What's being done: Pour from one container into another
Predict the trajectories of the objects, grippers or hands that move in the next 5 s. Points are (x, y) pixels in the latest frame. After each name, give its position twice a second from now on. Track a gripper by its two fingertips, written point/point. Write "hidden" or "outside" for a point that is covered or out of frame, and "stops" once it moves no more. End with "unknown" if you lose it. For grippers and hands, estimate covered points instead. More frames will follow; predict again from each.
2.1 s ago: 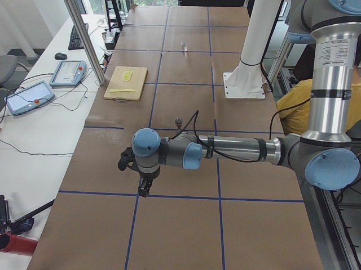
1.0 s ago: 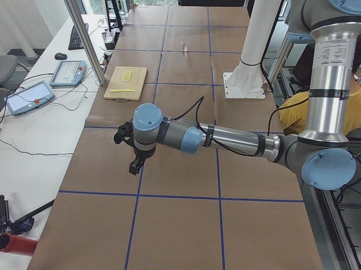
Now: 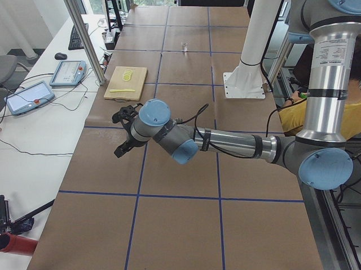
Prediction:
robot's left gripper: (121, 154)/(137, 142) (124, 133)/(139, 120) (140, 111)/(150, 96) (147, 95)/(153, 80) (151, 99)/(155, 84) (160, 112)/(161, 98) (167, 117)/(169, 104) (173, 122)/(175, 110) (176, 124)/(178, 112) (176, 126)/(178, 114) (177, 129)/(178, 117)

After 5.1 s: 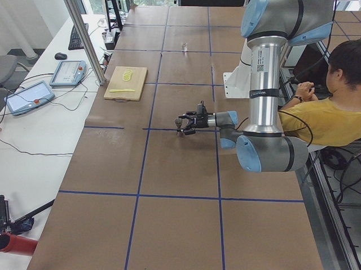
steel jigger: (179, 127) (179, 127) (179, 127) (179, 127) (179, 127) (179, 127) (179, 127) (178, 126) (179, 114) (183, 98) (187, 82)
robot's left gripper: (177, 130)/(178, 118) (176, 131)/(178, 121) (176, 132)/(177, 122) (175, 130)/(176, 124) (175, 130)/(176, 124) (175, 130)/(176, 125) (175, 131)/(176, 127) (175, 129)/(176, 127) (176, 118)/(177, 115) (182, 104)/(184, 102) (185, 84)/(187, 83)

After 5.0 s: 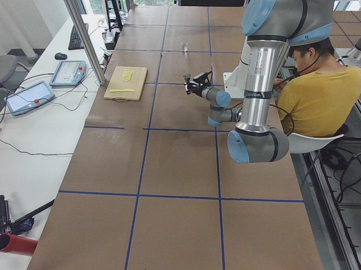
steel jigger: (187, 82) hidden hidden hidden hidden hidden hidden hidden (175, 48) stops
robot's left gripper: (185, 84)/(187, 83) (180, 67)/(183, 67) (173, 57)/(176, 57) (171, 53)/(174, 53) (170, 53)/(173, 53) (169, 54)/(172, 54) (169, 55)/(172, 54) (172, 54)/(175, 53) stops
robot's right gripper: (175, 5)/(175, 0) (176, 5)/(175, 0) (175, 5)/(174, 0) (174, 4)/(175, 0) (180, 11)/(181, 8) (184, 22)/(186, 19) (186, 32)/(187, 27) (188, 36)/(189, 31) (187, 39)/(188, 34) (186, 43)/(186, 38) (186, 47)/(186, 41)

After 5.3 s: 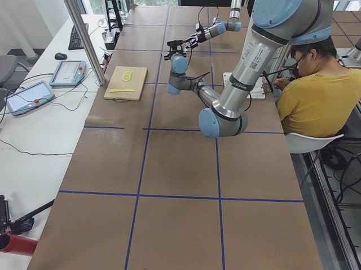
small clear glass cup: (184, 47) (184, 47) (184, 47) (184, 47) (184, 47) (183, 45) (182, 44) (180, 40) (177, 37) (173, 36) (170, 35)
robot's right gripper: (185, 49)/(186, 42) (185, 51)/(185, 45) (184, 51)/(184, 45) (183, 50)/(184, 44) (182, 50)/(183, 45) (182, 49)/(182, 46) (180, 46)/(180, 43) (177, 41)/(177, 38) (176, 39)/(175, 35) (173, 42)/(172, 38) (168, 39)/(167, 34)

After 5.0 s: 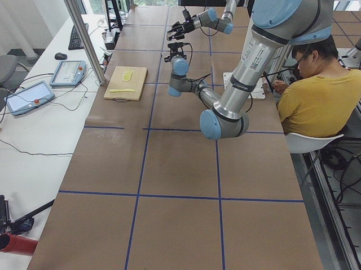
robot's right gripper: (168, 39)/(167, 34) (166, 34)/(164, 29) (165, 33)/(164, 27) (166, 35)/(164, 28) (168, 38)/(166, 31) (169, 40)/(168, 33) (170, 40)/(168, 33) stops

